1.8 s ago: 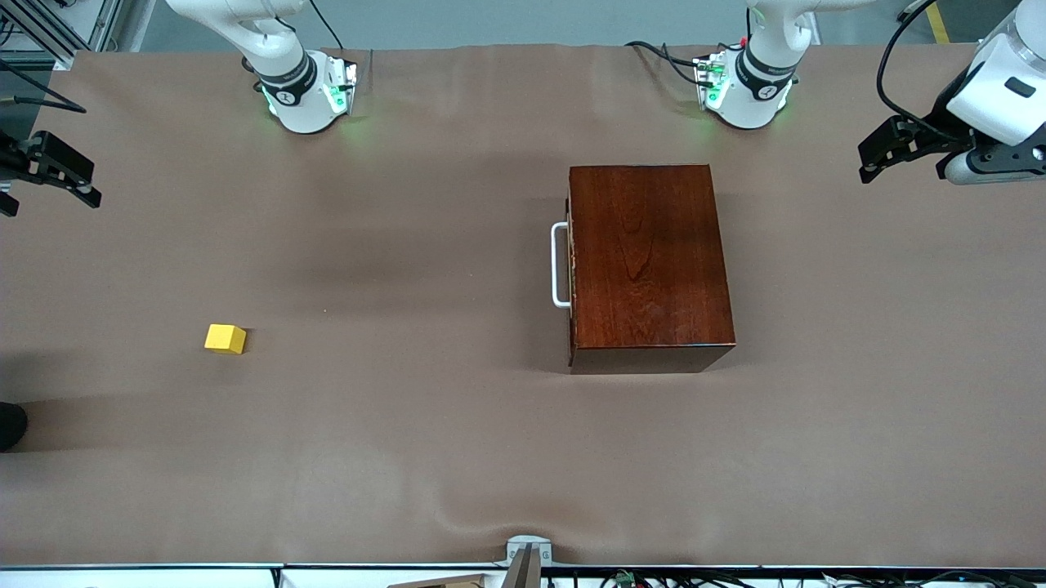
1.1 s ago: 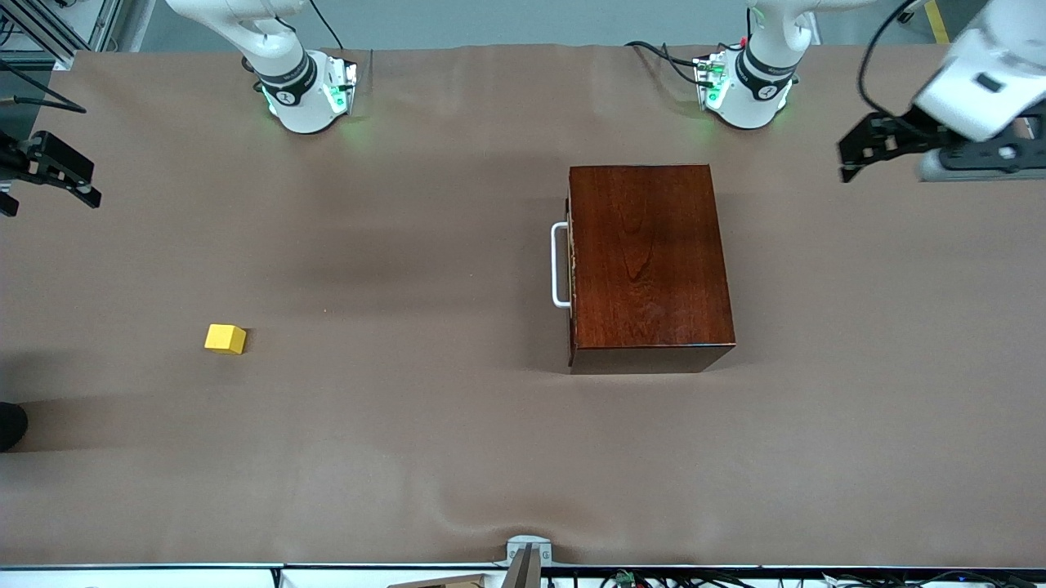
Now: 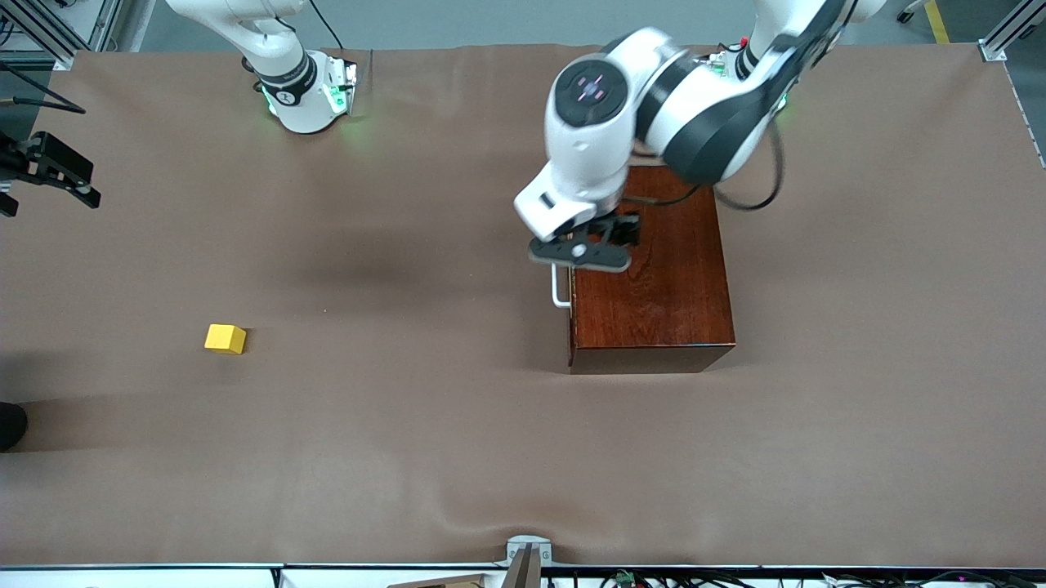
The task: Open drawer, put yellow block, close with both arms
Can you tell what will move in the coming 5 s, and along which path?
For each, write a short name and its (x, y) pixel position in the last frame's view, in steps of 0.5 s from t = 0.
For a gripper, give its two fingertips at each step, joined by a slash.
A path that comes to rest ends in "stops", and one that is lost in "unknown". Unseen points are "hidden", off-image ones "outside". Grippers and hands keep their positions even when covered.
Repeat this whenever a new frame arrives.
wooden drawer with white handle: (637, 268) (637, 268) (637, 268) (637, 268) (637, 268) (635, 268) (624, 268) (611, 268) (601, 268) (591, 268) (584, 268)
robot's left gripper: (558, 241)/(614, 248) (503, 262)/(552, 256) (507, 268)/(553, 262) (512, 271)/(557, 265) (516, 270)/(559, 266) (511, 270)/(554, 265) (496, 272)/(541, 266) (481, 274)/(526, 266) (475, 277)/(520, 269) (465, 275)/(510, 267) (455, 275)/(500, 267)
robot's right gripper: (18, 210)/(95, 203) (18, 210)/(95, 203) (18, 210)/(95, 203) (18, 210)/(95, 203) (17, 210)/(94, 203) (17, 210)/(94, 203) (18, 212)/(95, 204) (19, 215)/(96, 207) (28, 223)/(103, 215) (42, 239)/(114, 232) (69, 265)/(136, 257)

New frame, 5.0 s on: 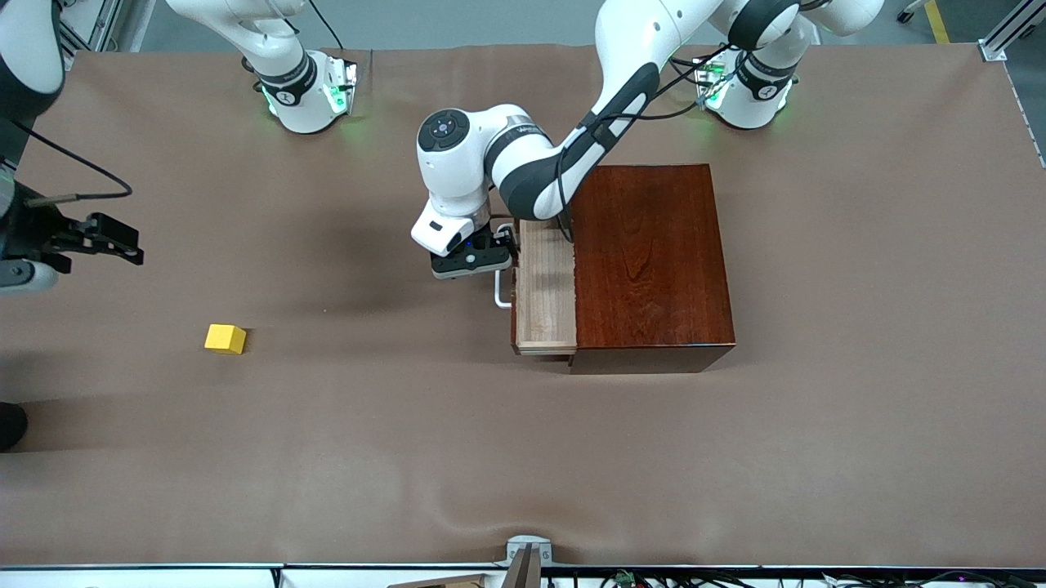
robot's left gripper: (454, 275)/(499, 267) (447, 276)/(493, 268) (447, 275)/(492, 268) (438, 269)/(485, 262) (495, 256)/(549, 237) (658, 283)/(723, 262) (796, 289)/(868, 280) (864, 249)/(935, 245) (862, 208)/(933, 205) (874, 190)/(947, 191) (887, 188)/(960, 189)
robot's right gripper: (71, 266)/(137, 258) (109, 287)/(169, 280) (136, 299)/(192, 292) (151, 305)/(204, 298) (159, 306)/(209, 301) (174, 311)/(220, 308) (192, 328)/(235, 326) (196, 334)/(238, 333) (210, 338)/(235, 338) (206, 349)/(231, 349) (210, 336)/(234, 338)

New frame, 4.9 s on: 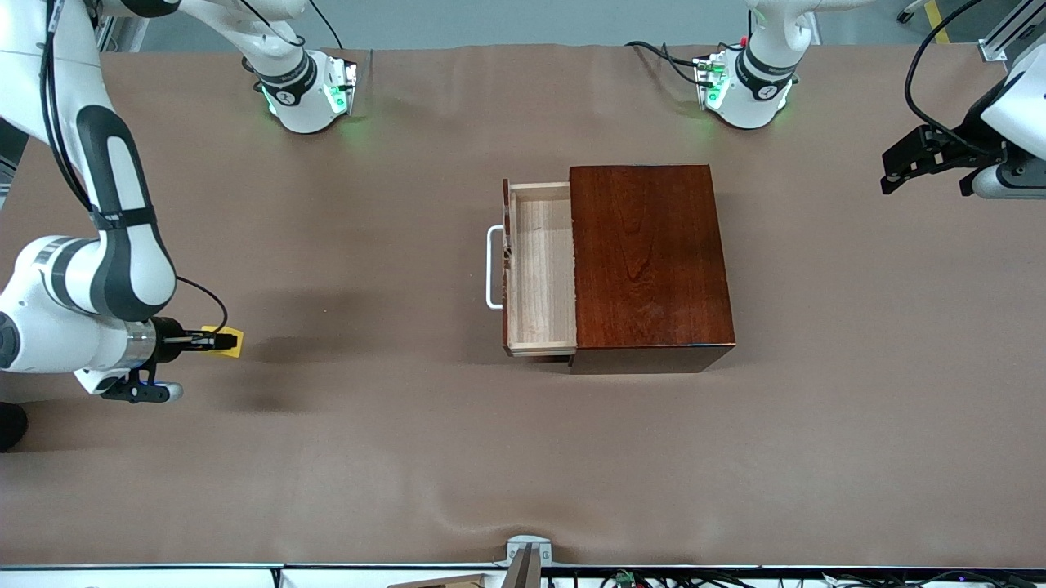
yellow block: (222, 341) (261, 321) (301, 300) (365, 272) (425, 247) (482, 233) (520, 229) (535, 233) (542, 242) stops
robot's right gripper: (208, 339)/(232, 340) (240, 321)/(265, 326) (286, 295)/(312, 305) (353, 266)/(377, 281) (413, 241)/(435, 261) (466, 229)/(482, 253) (521, 219)/(532, 244) (530, 226)/(539, 252) (536, 235)/(545, 260) (538, 238)/(546, 262) (534, 231)/(547, 269)

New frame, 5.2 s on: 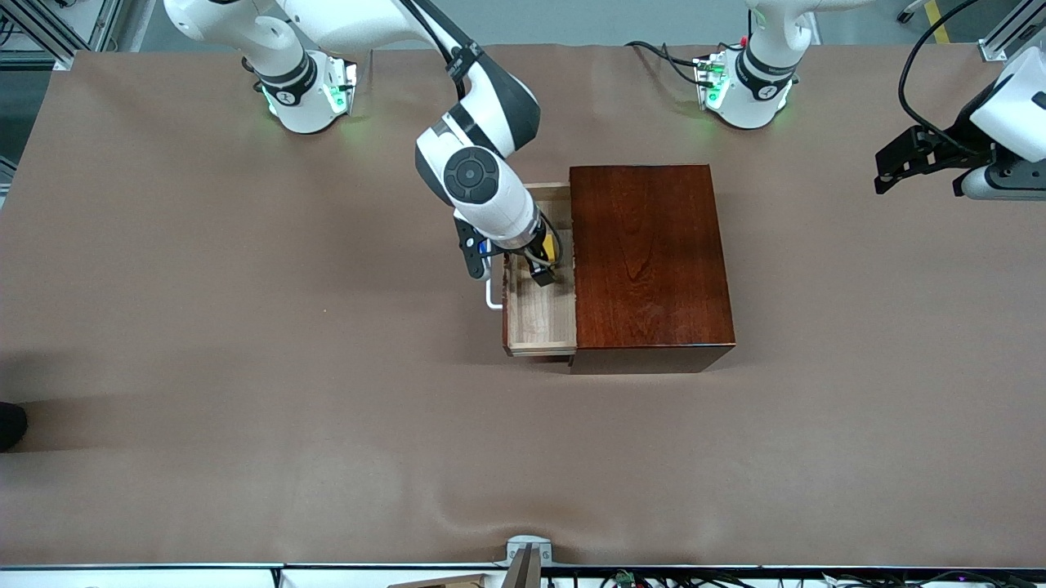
robot's left gripper: (880, 188)/(953, 190) (879, 189)/(951, 190) (864, 188)/(936, 190) (783, 196)/(851, 193) (671, 217)/(733, 207) (565, 248)/(618, 230) (460, 289)/(496, 259) (437, 306)/(461, 273) (448, 312)/(467, 278) (460, 310)/(478, 274) (473, 310)/(489, 273)
robot's right gripper: (534, 231)/(548, 273) (508, 235)/(520, 282) (444, 238)/(462, 289) (371, 248)/(399, 297) (291, 253)/(329, 294) (230, 251)/(272, 285) (163, 243)/(212, 268) (96, 239)/(155, 253) (49, 223)/(115, 228) (54, 215)/(120, 218) (51, 207)/(122, 203)

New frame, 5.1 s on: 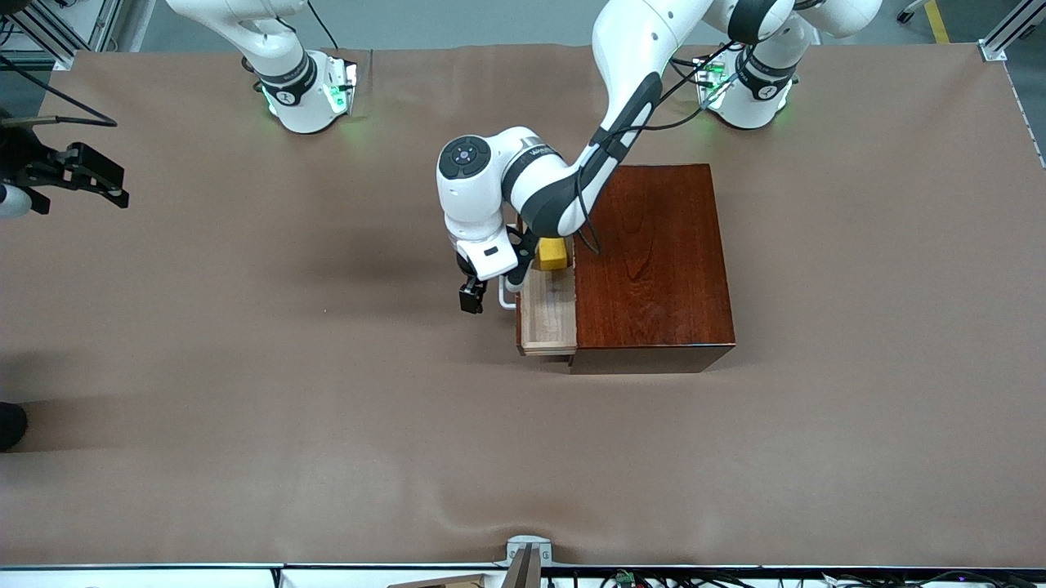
wooden drawer with white handle: (587, 268) (600, 268) (619, 268) (630, 268) stops
robot's left gripper: (477, 310)/(492, 272) (491, 309)/(505, 270) (514, 308)/(526, 267) (534, 307)/(544, 265) (539, 307)/(549, 265) (530, 304)/(542, 262) (527, 288)/(554, 245) (675, 324)/(716, 280) (791, 311)/(849, 283) (872, 258)/(939, 245) (865, 201)/(933, 194)

